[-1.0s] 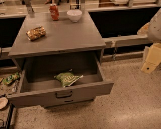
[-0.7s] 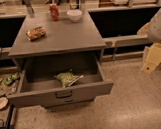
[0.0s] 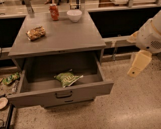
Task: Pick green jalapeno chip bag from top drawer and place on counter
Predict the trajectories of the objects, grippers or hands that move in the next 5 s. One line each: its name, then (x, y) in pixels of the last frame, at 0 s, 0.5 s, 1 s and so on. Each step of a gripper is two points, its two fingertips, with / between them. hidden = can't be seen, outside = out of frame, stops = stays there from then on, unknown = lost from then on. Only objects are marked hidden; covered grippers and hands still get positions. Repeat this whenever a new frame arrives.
robot gripper: (130, 77)/(128, 40) (115, 86)/(117, 52) (109, 90)/(113, 57) (100, 88)/(109, 59) (85, 84)/(98, 61) (74, 79)/(89, 62) (67, 78)/(82, 63) (63, 78)/(77, 65) (60, 82)/(73, 70) (61, 83)/(71, 74) (62, 84)/(69, 77)

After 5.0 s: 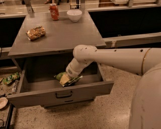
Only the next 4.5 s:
green jalapeno chip bag: (68, 79) (66, 79) (68, 72) (71, 63) (72, 57) (71, 44) (68, 33) (65, 28) (63, 28) (63, 35)
robot gripper: (62, 84)/(69, 77) (63, 79)/(66, 76) (68, 71)/(71, 69) (73, 63)/(75, 61) (75, 56)/(77, 54) (74, 44)/(77, 41) (71, 33)/(74, 31) (67, 27)/(70, 25) (64, 26)/(66, 25) (61, 31)/(70, 25)

